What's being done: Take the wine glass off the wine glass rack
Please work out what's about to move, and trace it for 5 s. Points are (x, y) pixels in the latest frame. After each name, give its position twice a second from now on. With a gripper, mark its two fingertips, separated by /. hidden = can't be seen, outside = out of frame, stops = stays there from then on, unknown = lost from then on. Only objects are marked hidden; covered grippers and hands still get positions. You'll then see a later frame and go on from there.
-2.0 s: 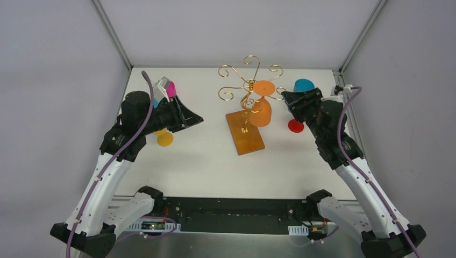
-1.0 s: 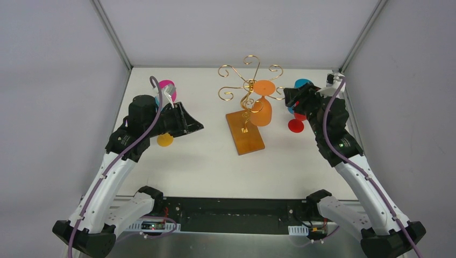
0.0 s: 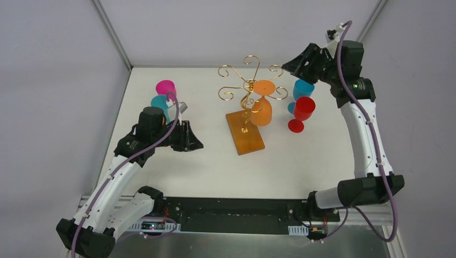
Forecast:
orange wine glass: (261, 105) (261, 106) (261, 107) (261, 106) (263, 106) (268, 100) (270, 98) (272, 96) (274, 93) (283, 91) (292, 97)
robot's right gripper: (283, 66)/(292, 71) (273, 73)/(279, 78) (269, 79)/(274, 84) (270, 79)/(276, 84) (266, 81)/(271, 84) (265, 83)/(266, 84) (264, 84)/(264, 84) (267, 82)/(267, 82) (275, 74)/(275, 74) (288, 72)/(288, 72) (298, 79)/(298, 79)

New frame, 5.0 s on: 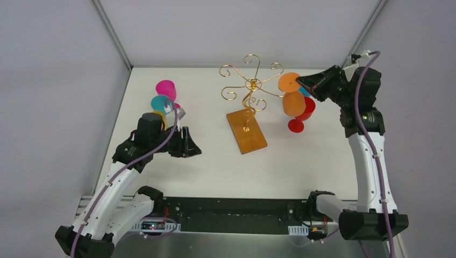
orange wine glass: (292, 96) (294, 112) (279, 129) (255, 145) (231, 153) (207, 153) (196, 151) (196, 148) (198, 150) (200, 160) (200, 170)
robot's left gripper: (196, 150)/(201, 150) (195, 150)/(202, 150) (197, 153)/(203, 149) (198, 158)/(203, 152) (199, 163)/(204, 156) (200, 170)/(203, 163) (201, 171)/(203, 167) (202, 169)/(202, 169) (202, 171)/(202, 171) (201, 183)/(201, 183) (197, 194)/(197, 194)
robot's right gripper: (298, 78)/(298, 78) (301, 98)/(301, 98) (288, 121)/(288, 121) (259, 143)/(259, 143) (227, 165)/(227, 165) (204, 176)/(204, 176) (193, 176)/(193, 176) (193, 172)/(193, 172) (198, 177)/(200, 167) (215, 162)/(220, 152) (220, 143)/(226, 136)

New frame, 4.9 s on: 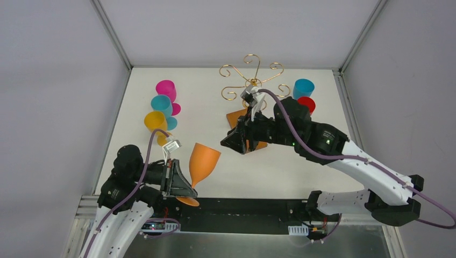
orange wine glass: (200, 170) (200, 174) (200, 177) (200, 177) (203, 178) (216, 183) (253, 162) (288, 146) (306, 141) (308, 138) (308, 134)
robot's left gripper: (197, 193)/(197, 194) (196, 198)/(195, 198) (195, 201)/(195, 201) (195, 201)/(194, 201) (195, 201)/(195, 201) (197, 196)/(196, 200) (201, 181)/(203, 184) (195, 167)/(200, 171) (192, 163)/(198, 166) stops
robot's right gripper: (221, 142)/(227, 135) (214, 157)/(217, 151) (205, 159)/(207, 153) (205, 163)/(206, 160) (207, 165)/(207, 165) (215, 172)/(215, 172) (256, 157)/(256, 157) (289, 136)/(289, 136) (303, 130)/(303, 130) (303, 125)/(303, 125) (302, 122)/(302, 122)

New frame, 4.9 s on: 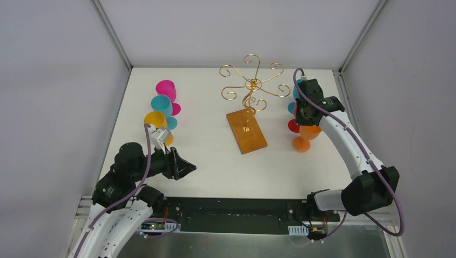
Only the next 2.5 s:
robot's right gripper: (302, 122)/(302, 122) (301, 123)/(301, 123) (298, 122)/(304, 123) (298, 115)/(312, 118) (290, 124)/(311, 129) (289, 129)/(308, 134)

